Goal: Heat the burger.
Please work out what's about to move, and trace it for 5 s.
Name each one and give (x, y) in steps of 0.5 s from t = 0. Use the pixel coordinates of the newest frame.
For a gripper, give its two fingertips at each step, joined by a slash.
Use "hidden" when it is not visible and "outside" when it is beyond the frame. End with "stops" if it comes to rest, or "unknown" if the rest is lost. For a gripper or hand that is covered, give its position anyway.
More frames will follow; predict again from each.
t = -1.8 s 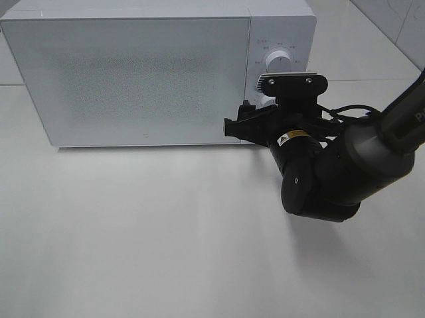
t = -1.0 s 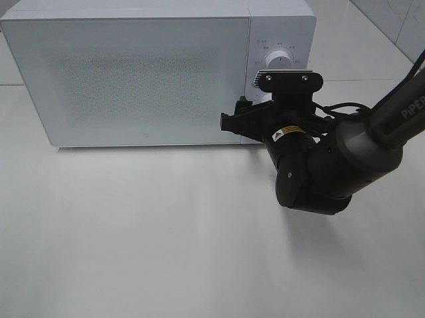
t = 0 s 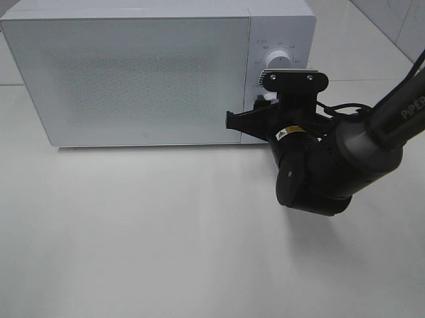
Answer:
black robot gripper: (262, 101)/(282, 101) (266, 99)/(277, 107) (269, 96)/(273, 112) (272, 95)/(271, 114) (273, 95)/(269, 114) (274, 95)/(269, 114) (274, 95)/(269, 114) (273, 92)/(270, 118) (272, 88)/(272, 124) (272, 84)/(274, 129) (271, 91)/(279, 119)

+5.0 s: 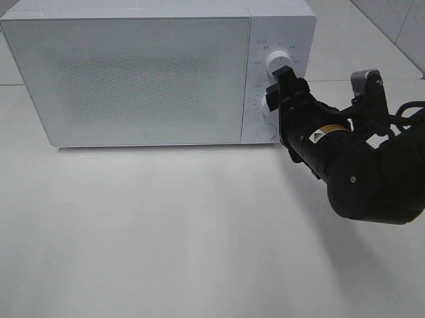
black robot gripper: (271, 91)/(279, 119) (261, 95)/(266, 109) (258, 126)/(262, 116) (259, 167)/(266, 153) (307, 194)/(317, 175) (375, 199)/(388, 178) outside outside outside outside outside

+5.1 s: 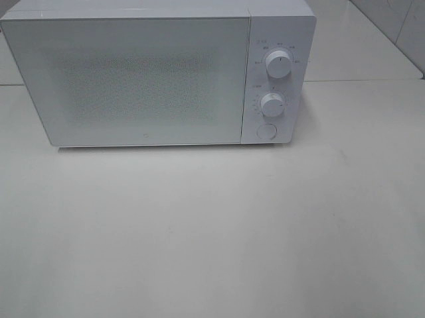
black robot gripper: outside outside (364, 79)/(369, 74) (327, 104)/(331, 101) (290, 129)/(294, 127) (279, 143)/(282, 144) (286, 149)/(287, 153) (273, 141)/(273, 146) (268, 133)/(268, 138) (265, 130)/(266, 134) (265, 129)/(266, 134)

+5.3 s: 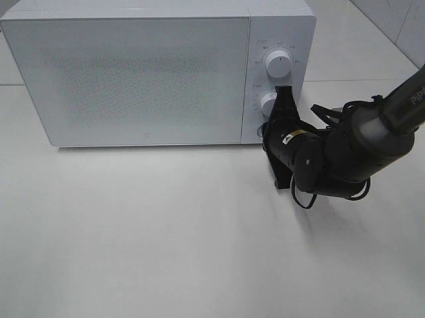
white microwave door: (133, 82) (130, 97) (94, 131) (71, 144) (57, 152) stops
black robot gripper: (266, 129)/(266, 133) (264, 129)/(265, 134) (264, 129)/(265, 133) (258, 126)/(259, 131) (256, 127)/(257, 134) (260, 131)/(260, 146) (264, 136)/(263, 157) (244, 125)/(249, 152) (216, 113)/(223, 143) (189, 101)/(196, 135) (172, 94)/(177, 129)

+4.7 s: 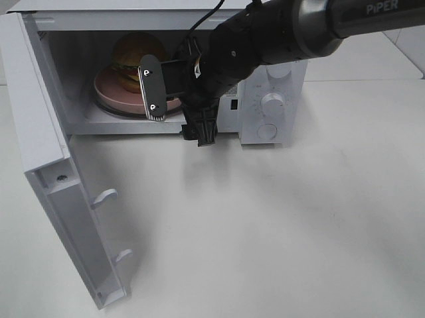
pink plate: (147, 84) (147, 84) (152, 85) (159, 86) (157, 92) (149, 101) (162, 109) (181, 117) (199, 124) (246, 139) (300, 156)
burger: (140, 63) (140, 63) (146, 62) (153, 61) (149, 65) (138, 72) (149, 80) (165, 87) (182, 95) (231, 105) (287, 115)
black robot gripper: (178, 96)/(186, 131) (168, 93)/(171, 127) (166, 95)/(167, 122) (165, 97)/(166, 116) (162, 102)/(164, 118) (158, 110)/(160, 125) (177, 107)/(180, 123) (201, 103)/(206, 119) (226, 98)/(231, 115) (285, 107)/(290, 125) (352, 120)/(356, 140)

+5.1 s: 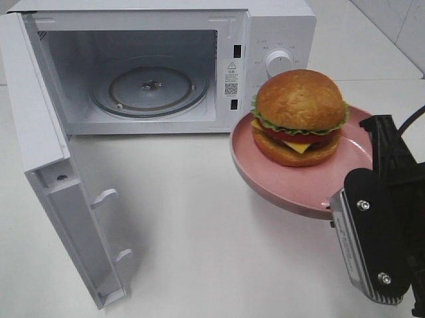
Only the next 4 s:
pink plate: (311, 159) (384, 154) (422, 152) hidden (424, 252) (422, 238) stops
burger: (299, 117) (349, 115) hidden hidden hidden hidden hidden (424, 224) (424, 224)
black robot gripper: (365, 123)/(369, 142) (402, 119)/(408, 139) outside outside (402, 248)/(397, 264) (386, 235)/(379, 252) (375, 223)/(360, 205) (392, 217)/(385, 182) outside

